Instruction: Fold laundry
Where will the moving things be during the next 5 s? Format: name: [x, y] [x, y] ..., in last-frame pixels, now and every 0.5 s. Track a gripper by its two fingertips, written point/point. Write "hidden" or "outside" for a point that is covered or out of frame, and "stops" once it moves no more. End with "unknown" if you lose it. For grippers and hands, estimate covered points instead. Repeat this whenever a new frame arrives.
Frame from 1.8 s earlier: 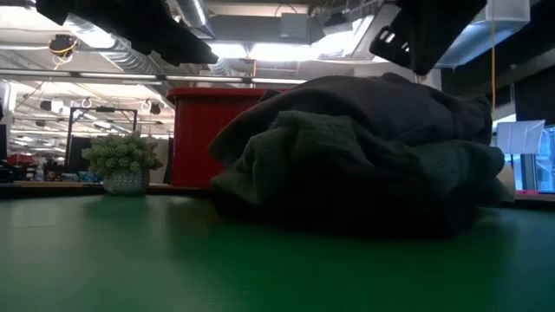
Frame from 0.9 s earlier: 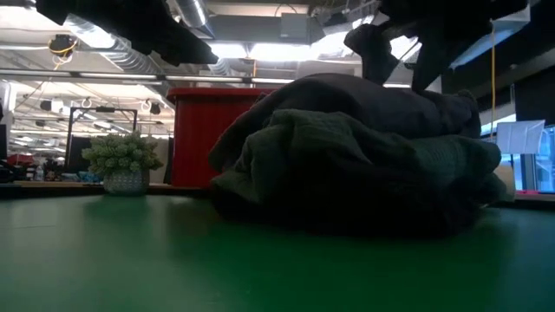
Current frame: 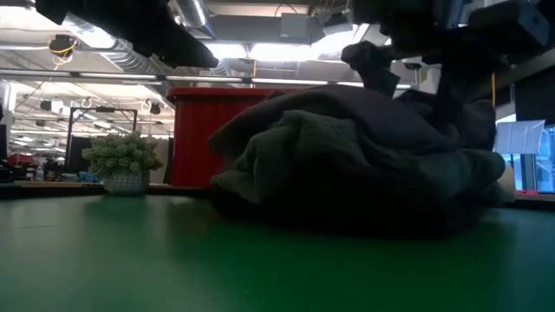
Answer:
dark gray garment: [357, 127] [356, 131] [347, 121] [338, 110] [334, 109] [328, 109] [323, 109] [317, 98] [314, 82] [307, 61] [290, 37]
green textured garment: [354, 163] [347, 165] [339, 163] [331, 161] stops
black garment: [349, 203] [343, 202] [333, 200] [324, 198] stops
left gripper: [216, 64]/[218, 61] [216, 64]/[218, 61] [224, 54]/[220, 52] [232, 44]/[223, 43] [238, 53]/[226, 51] [245, 68]/[231, 62] [253, 69]/[243, 68] [248, 72]/[244, 69] [250, 50]/[249, 47] outside outside
right gripper: [435, 132]/[388, 111] [421, 139]/[387, 120] [394, 112]/[372, 100] [366, 85]/[357, 80] [359, 82]/[352, 79] [350, 85]/[343, 81] [338, 84]/[332, 81] [322, 60]/[317, 57] [313, 24]/[307, 22] outside outside

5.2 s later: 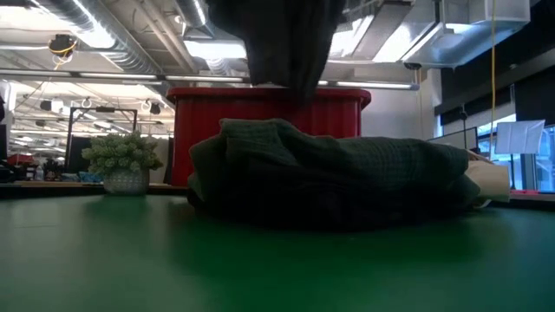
dark gray garment: [283, 28] [269, 33] [265, 40] [272, 54] [272, 102] hidden hidden hidden hidden hidden hidden
left gripper: outside outside [238, 10]/[239, 8] [238, 24]/[240, 22] [240, 78]/[242, 75] [236, 101]/[240, 98] [235, 99]/[244, 96] [238, 65]/[240, 62] [234, 40]/[236, 37] [224, 48]/[228, 44] [218, 46]/[226, 41]
right gripper: outside outside [290, 9]/[286, 7] [291, 24]/[288, 23] [286, 81]/[283, 80] [293, 104]/[288, 102] [301, 110]/[293, 106] [302, 91]/[295, 87] [305, 62]/[301, 60] [331, 63]/[327, 61] [358, 75]/[352, 72]

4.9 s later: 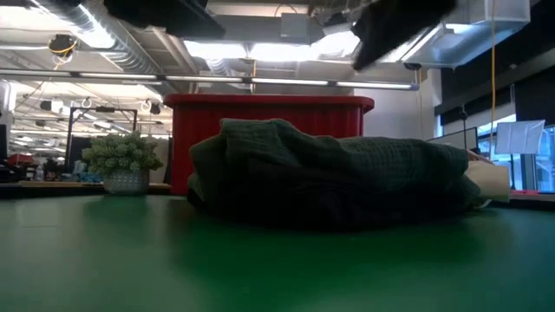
green textured garment: [330, 160] [330, 160] [330, 160] [330, 160] [330, 160] [330, 160] [330, 160] [330, 159] [330, 154] [331, 144] [331, 143]
left gripper: [220, 38]/[225, 33] [209, 80]/[231, 73] [198, 121]/[238, 113] [191, 130]/[232, 119] [184, 139]/[227, 126] [194, 151]/[226, 135] [208, 165]/[227, 144] [224, 166]/[231, 145] [242, 143]/[242, 128] [263, 110]/[263, 99] [265, 109]/[265, 98]
right gripper: [358, 70]/[354, 68] [359, 92]/[346, 88] [359, 114]/[339, 107] [354, 109]/[335, 104] [350, 104]/[331, 101] [347, 103]/[329, 100] [345, 102]/[328, 100] [343, 101]/[327, 99] [342, 101]/[326, 99] [342, 101]/[326, 100] [413, 127]/[380, 125]

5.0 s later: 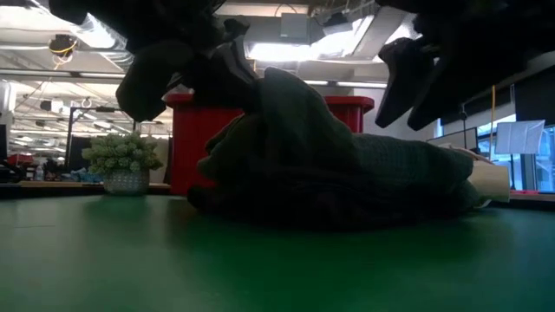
green textured garment: [331, 143] [332, 146] [328, 149] [323, 143] [308, 118] [277, 83] [263, 51] [258, 52] [262, 81] [262, 98] [262, 99]
left gripper: [265, 109]/[265, 98] [265, 116]/[265, 105] [266, 119]/[266, 108] [264, 113]/[264, 103] [256, 73]/[256, 64] [243, 9]/[243, 2] outside [222, 19]/[224, 15] [225, 54]/[226, 50] [228, 75]/[229, 71] [232, 75]/[234, 72]
right gripper: [413, 127]/[380, 125] [434, 180]/[401, 154] [419, 182]/[401, 161] [404, 167]/[396, 151] [381, 112]/[377, 102] [344, 45]/[341, 37] [311, 20]/[308, 14] [305, 29]/[302, 25] [303, 62]/[301, 58] [304, 85]/[301, 81] [306, 91]/[303, 86]

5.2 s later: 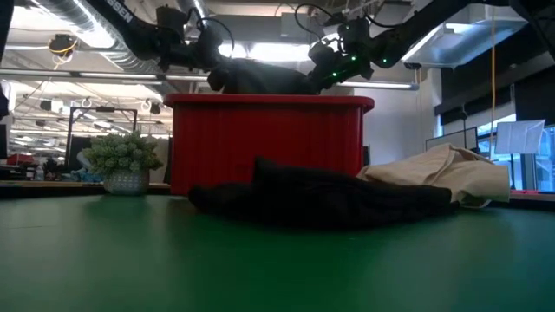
green textured garment: [264, 97] [267, 91] [264, 97] [262, 114] hidden hidden hidden hidden hidden hidden hidden
left gripper: [234, 72]/[236, 68] [233, 67]/[234, 63] [234, 68]/[236, 65] [232, 94]/[238, 90] [228, 101]/[237, 97] [229, 92]/[235, 87] [227, 69]/[233, 64] [215, 63]/[227, 60] [194, 91]/[207, 89] [186, 114]/[192, 110] [182, 126]/[186, 122]
right gripper: [307, 90]/[304, 86] [307, 79]/[304, 74] [302, 90]/[299, 86] [311, 107]/[306, 103] [318, 109]/[309, 104] [319, 106]/[310, 101] [318, 94]/[309, 89] [326, 100]/[320, 94] [341, 137]/[335, 130] [354, 164]/[345, 160] [337, 172]/[329, 167]

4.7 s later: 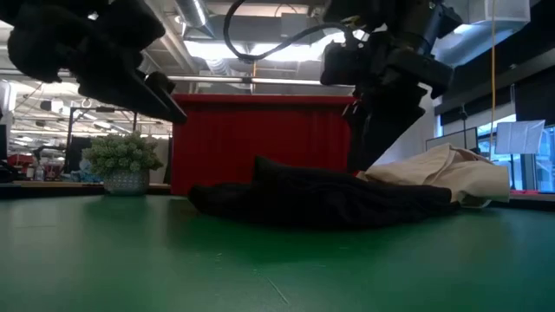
black garment: [320, 198] [320, 198] [319, 198] [315, 198] [312, 198] [308, 199] [308, 200] [308, 199] [303, 199] [296, 199] [283, 197]
left gripper: [182, 123]/[186, 118] [181, 128]/[186, 124] [181, 130]/[186, 126] [176, 147]/[182, 140] [171, 164]/[177, 155] [168, 180]/[173, 170] [184, 182]/[155, 179] [197, 184]/[148, 185] [198, 188]/[158, 189] [197, 190]/[169, 190] [186, 188]/[170, 187]
right gripper: [359, 175]/[349, 172] [323, 170]/[316, 165] [333, 198]/[323, 186] [327, 198]/[318, 186] [322, 198]/[314, 186] [320, 199]/[312, 185] [316, 181]/[306, 172] [352, 170]/[327, 173] [363, 183]/[334, 183] [335, 200]/[315, 189] [311, 182]/[299, 171]

